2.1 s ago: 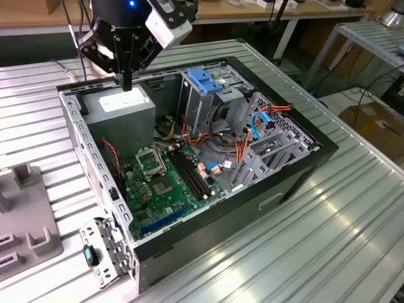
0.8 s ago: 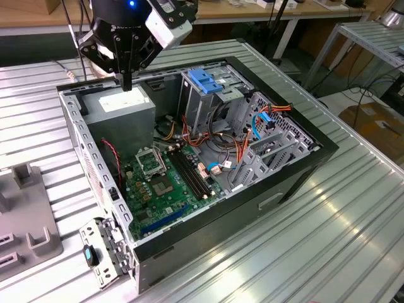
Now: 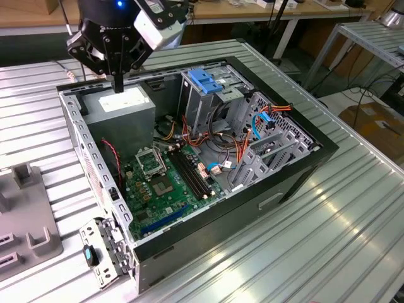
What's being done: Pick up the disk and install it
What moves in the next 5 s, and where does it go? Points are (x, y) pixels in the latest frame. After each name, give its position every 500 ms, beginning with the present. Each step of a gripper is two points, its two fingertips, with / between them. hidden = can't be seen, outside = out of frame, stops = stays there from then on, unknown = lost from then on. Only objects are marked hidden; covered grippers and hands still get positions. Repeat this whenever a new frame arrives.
gripper: (121, 93)/(121, 93) (116, 94)/(116, 94) (114, 94)/(114, 94) (114, 94)/(113, 94) (112, 95)/(111, 95) (109, 96)/(108, 96) (105, 97)/(104, 97) (101, 98)/(101, 98) (98, 98)/(98, 98) stops

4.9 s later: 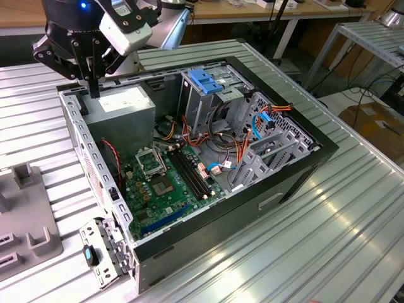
gripper: (98, 98)/(98, 98) (97, 98)/(97, 99) (92, 100)/(92, 100) (92, 100)/(91, 100) (89, 100)/(89, 100) (86, 101)/(86, 101) (86, 101)/(86, 101) (86, 101)/(85, 101) (83, 102)/(83, 102) (79, 103)/(78, 103) (75, 104)/(74, 104)

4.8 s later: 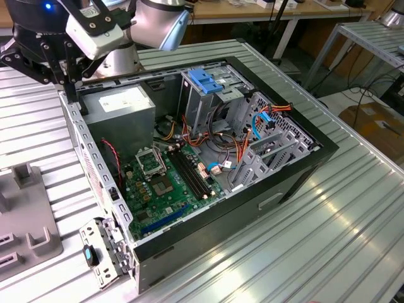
gripper: (76, 103)/(75, 103) (75, 104)/(74, 104) (74, 104)/(73, 104) (73, 104)/(72, 104) (72, 104)/(72, 104) (72, 104)/(72, 104) (69, 105)/(69, 105) (63, 106)/(63, 106) (60, 107)/(60, 107) stops

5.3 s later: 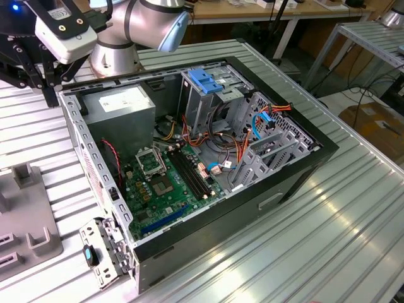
gripper: (57, 108)/(56, 108) (53, 109)/(52, 109) (51, 109)/(50, 109) (50, 109)/(49, 110) (49, 110)/(48, 110) (46, 110)/(45, 110) (36, 112)/(35, 112) (20, 114)/(20, 114) (11, 116)/(10, 116) (1, 117)/(1, 117) outside

